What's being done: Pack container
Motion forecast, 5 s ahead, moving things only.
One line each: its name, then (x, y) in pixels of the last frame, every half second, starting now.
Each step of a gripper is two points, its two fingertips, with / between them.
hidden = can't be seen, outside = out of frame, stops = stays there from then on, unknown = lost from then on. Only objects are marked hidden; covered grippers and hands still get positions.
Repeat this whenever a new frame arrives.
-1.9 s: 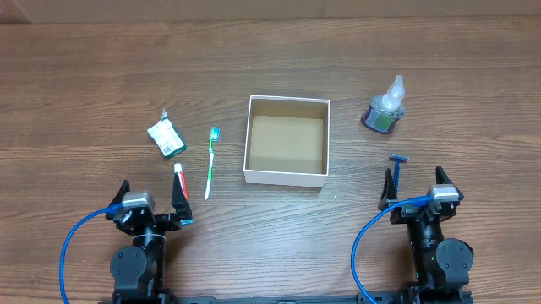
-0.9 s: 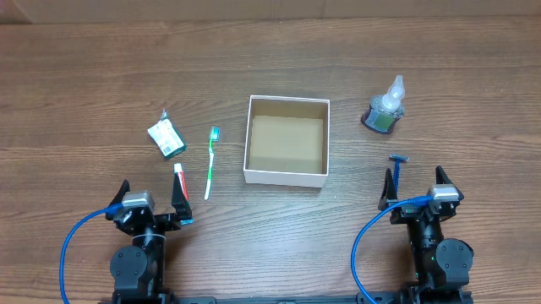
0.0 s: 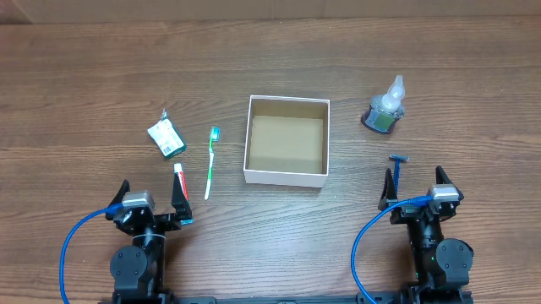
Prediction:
robot's left gripper: (129, 181)/(175, 177) (129, 181)/(175, 177) (157, 181)/(196, 182) (133, 188)/(182, 186) (129, 177)/(179, 169) (141, 173)/(186, 164) (145, 175)/(189, 165) (146, 163)/(190, 154) (140, 142)/(179, 122) (154, 144)/(187, 127) (159, 138)/(173, 130)

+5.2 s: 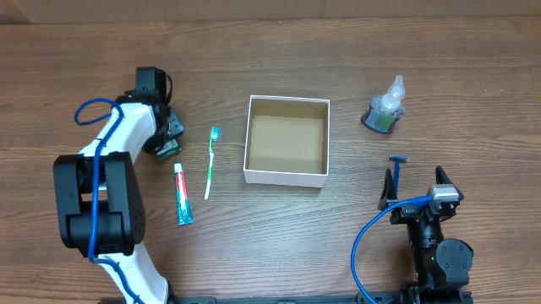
green and white soap packet: (163, 139) (167, 104) (229, 119) (278, 133) (274, 141) (271, 147) stops
robot's left gripper: (154, 138)/(169, 130) (157, 101)/(174, 94) (237, 107)/(256, 105) (268, 127)/(288, 126) (274, 136)/(291, 135) (263, 144)/(279, 144) (258, 141)/(283, 141) (267, 110)/(294, 111) (235, 89)/(267, 88) (194, 124)/(234, 123) (199, 157)/(232, 155)

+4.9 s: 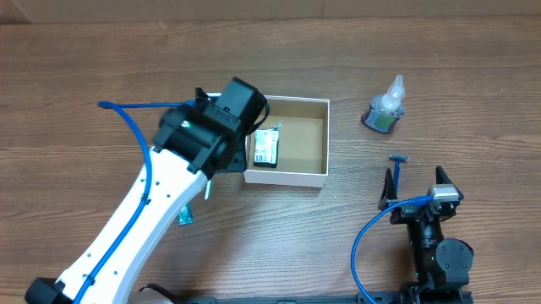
robot's left gripper: (195, 156)/(229, 154) (198, 154)/(229, 150) (193, 158)/(223, 156) (184, 163)/(226, 161) (184, 166)/(225, 165) (187, 167)/(223, 166) (190, 166)/(222, 165) (198, 164)/(223, 163) (198, 158)/(222, 159) (202, 159)/(219, 159) (209, 159)/(212, 159)

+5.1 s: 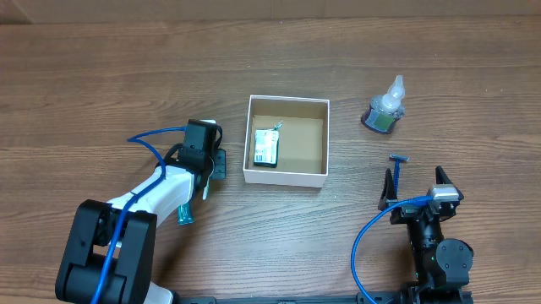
green toothbrush: (210, 162) (210, 160) (211, 160) (211, 160) (209, 157) (217, 140) (245, 128) (285, 143) (298, 144) stops
robot's left gripper: (209, 159)/(212, 159) (207, 141)/(211, 141) (197, 145)/(218, 145) (207, 157)/(217, 157) (210, 159)/(212, 159) (206, 141)/(207, 141) (248, 114)/(252, 114) (269, 118)/(273, 118) (230, 130)/(233, 129) (175, 161)/(195, 156) (171, 199)/(200, 189)

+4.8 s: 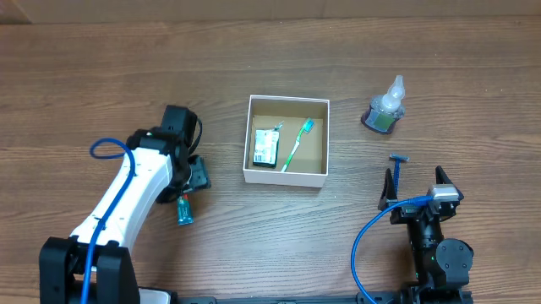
red and teal toothpaste tube: (183, 195) (183, 195) (183, 195) (183, 193) (183, 191) (183, 188) (201, 144) (248, 121) (273, 132) (270, 143) (269, 144)
robot's left gripper: (173, 191)/(200, 182) (165, 200)/(197, 187) (165, 196)/(199, 184) (164, 197)/(200, 185) (176, 190)/(190, 185) (180, 181)/(185, 180) (188, 132)/(192, 132) (257, 108)/(262, 108) (275, 118)/(280, 118) (270, 132)/(275, 132) (270, 134)/(275, 134)

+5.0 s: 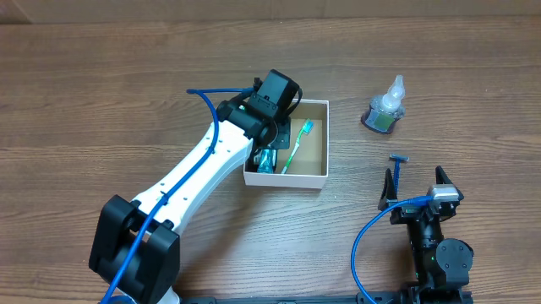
robot's left gripper: (270, 134)/(275, 134) (272, 135)/(277, 136) (265, 131)/(272, 131) (264, 132)/(271, 132) (255, 136)/(276, 136) (242, 108)/(281, 105) (121, 118)/(167, 96) (113, 119)/(158, 96) stops
robot's right gripper: (389, 171)/(436, 168) (389, 171)/(436, 168) (389, 171)/(436, 168) (389, 171)/(436, 168) (389, 171)/(436, 168) (389, 171)/(436, 168) (389, 171)/(436, 168) (389, 171)/(436, 168) (389, 171)/(436, 168) (390, 168)/(435, 162) (418, 125)/(469, 129)

